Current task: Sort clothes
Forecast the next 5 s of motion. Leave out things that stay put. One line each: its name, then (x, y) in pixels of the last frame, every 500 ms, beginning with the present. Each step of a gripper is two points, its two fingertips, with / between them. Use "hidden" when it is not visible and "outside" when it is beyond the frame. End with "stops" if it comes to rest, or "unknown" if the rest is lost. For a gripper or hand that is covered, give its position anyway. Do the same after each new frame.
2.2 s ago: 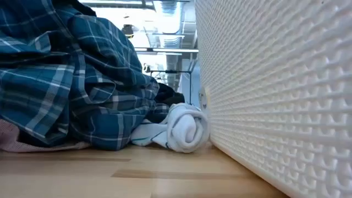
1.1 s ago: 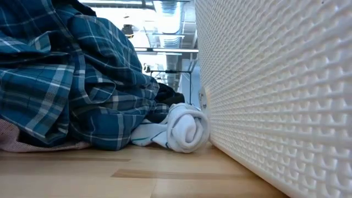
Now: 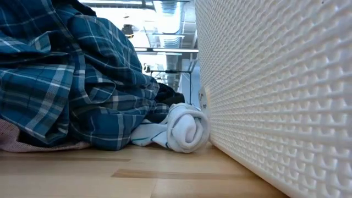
robot's left gripper: (94, 78)/(86, 77) (94, 77)/(86, 75) (95, 78)/(87, 76) (92, 41)/(61, 17) outside outside outside outside (26, 14)/outside (48, 61)/outside (46, 52)/(21, 50)

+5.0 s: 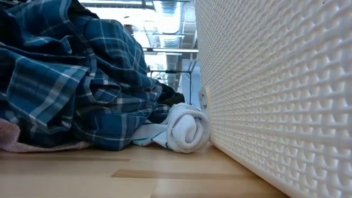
blue plaid shirt: (76, 80) (79, 70) (105, 44) (98, 53) (103, 50) (146, 12) (166, 12) (180, 4) (187, 8) (190, 42) (193, 54)
white sock with teal stripes: (175, 130) (177, 130) (168, 134) (161, 136) (155, 137) (152, 138) stops
robot's left gripper: (46, 52)/(21, 50) (55, 6)/(55, 6) outside outside outside outside outside outside outside (236, 14)/(237, 14) (234, 28)/(235, 27)
robot's right gripper: (287, 108)/(280, 111) (287, 108)/(280, 111) (287, 108)/(280, 111) (287, 108)/(280, 111) (279, 92)/(272, 96) (280, 87)/(273, 92) (274, 109)/(271, 112) (275, 101)/(271, 104) (276, 99)/(271, 103) stops

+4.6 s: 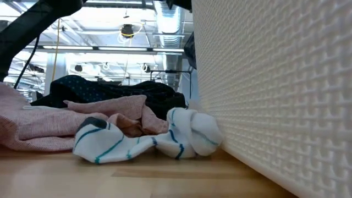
white sock with teal stripes: (150, 138) (150, 138) (150, 138) (140, 139) (130, 139) (124, 139) stops
white woven plastic basket: (280, 87) (280, 87) (280, 87) (276, 89) (273, 89) (271, 90) stops
robot's left gripper: (236, 18)/(236, 17) (234, 29)/(236, 27) (226, 21)/(224, 14) (220, 46)/(216, 42) (220, 60)/(218, 58) (218, 59)/(218, 59) (219, 59)/(218, 59) (219, 28)/(217, 27) outside outside outside
robot's right gripper: (277, 98)/(272, 103) (277, 98)/(272, 103) (277, 99)/(272, 103) (270, 83)/(265, 88) (263, 63)/(258, 69) (250, 11)/(244, 20) outside outside outside outside (331, 6)/(313, 18)

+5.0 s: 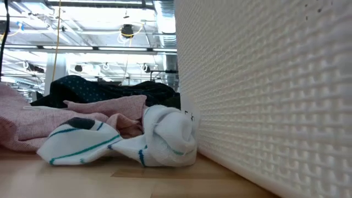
white woven plastic basket: (270, 89) (270, 89) (272, 89) (279, 88) (283, 86) stops
robot's left gripper: outside outside outside outside outside outside (69, 40)/(43, 35) (61, 59)/(26, 56) (57, 70)/(20, 69) stops
robot's right gripper: (331, 6)/(313, 18) outside (311, 13)/(296, 23) (306, 27)/(305, 28) (311, 22)/(301, 31) outside (195, 13)/(192, 27) (169, 46)/(170, 60) (167, 86)/(171, 97) (184, 111)/(190, 120) (196, 110)/(200, 119)

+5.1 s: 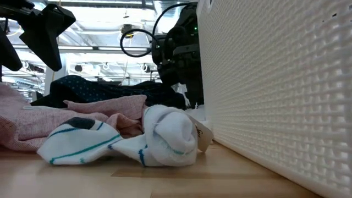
plain white sock: (199, 117) (200, 117) (191, 85) (189, 57) (195, 32) hidden hidden hidden hidden hidden hidden
robot's left gripper: (57, 70)/(18, 70) (57, 70)/(18, 70) (57, 71)/(19, 71) (58, 70)/(21, 71) (59, 70)/(21, 71) (60, 71)/(24, 71) (67, 73)/(35, 73) (67, 72)/(35, 72) (68, 71)/(36, 70) (71, 70)/(40, 69) (76, 58)/(38, 52)
robot's right gripper: (199, 111)/(202, 119) (203, 111)/(203, 111) (171, 36)/(171, 36) outside outside outside outside outside outside outside outside

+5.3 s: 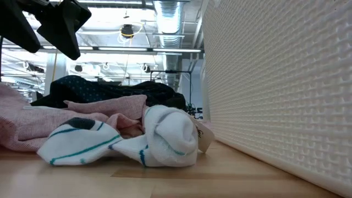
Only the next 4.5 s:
white sock with teal stripes: (122, 140) (122, 140) (122, 140) (126, 140) (146, 138) (136, 91) (124, 26) hidden hidden hidden
robot's left gripper: (75, 57)/(37, 50) (75, 50)/(31, 38) (82, 79)/(23, 80) (91, 127)/(46, 141) (92, 129)/(83, 131) (106, 46)/(106, 46) outside outside outside outside

